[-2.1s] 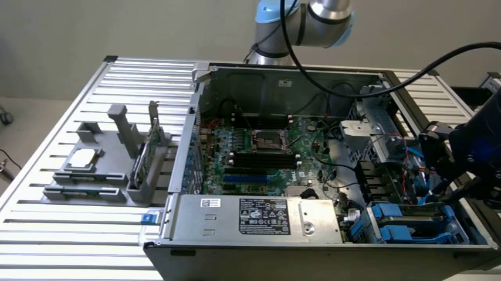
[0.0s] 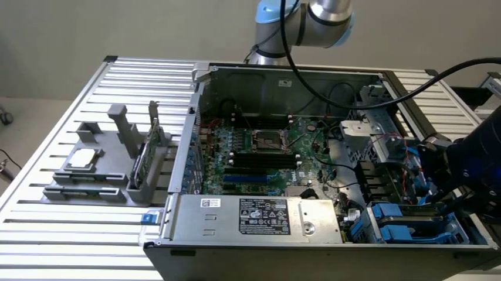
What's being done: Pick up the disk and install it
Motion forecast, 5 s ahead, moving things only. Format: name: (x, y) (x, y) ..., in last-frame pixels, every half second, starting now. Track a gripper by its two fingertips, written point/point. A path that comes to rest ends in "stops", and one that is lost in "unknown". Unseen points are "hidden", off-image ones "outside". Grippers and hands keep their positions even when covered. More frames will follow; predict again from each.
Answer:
gripper: (454, 207)/(442, 198) (452, 207)/(440, 198) (450, 208)/(439, 199) (449, 209)/(438, 200) (448, 208)/(437, 199) (446, 206)/(435, 197) (445, 203)/(435, 194) (444, 202)/(434, 193) (442, 202)/(432, 193) (441, 203)/(430, 192) (443, 204)/(429, 189)

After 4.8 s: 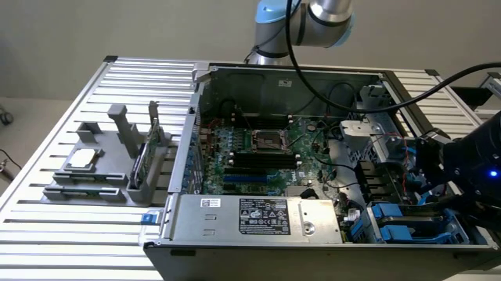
gripper: (443, 205)/(428, 190) (444, 203)/(430, 188) (445, 202)/(431, 187) (446, 203)/(432, 188) (445, 205)/(432, 190) (444, 207)/(431, 192) (443, 207)/(430, 192) (441, 205)/(431, 192) (436, 200)/(433, 195) (435, 199)/(431, 195) (432, 198)/(429, 194)

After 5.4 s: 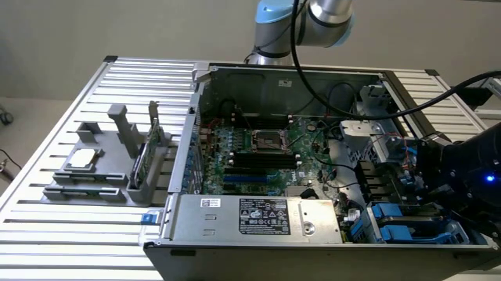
gripper: (428, 198)/(424, 193) (425, 198)/(421, 194) (423, 199)/(420, 194) (424, 199)/(420, 194) (425, 199)/(422, 194) (427, 200)/(424, 195) (429, 203)/(426, 198) (431, 207)/(428, 202) (431, 210)/(428, 205) stops

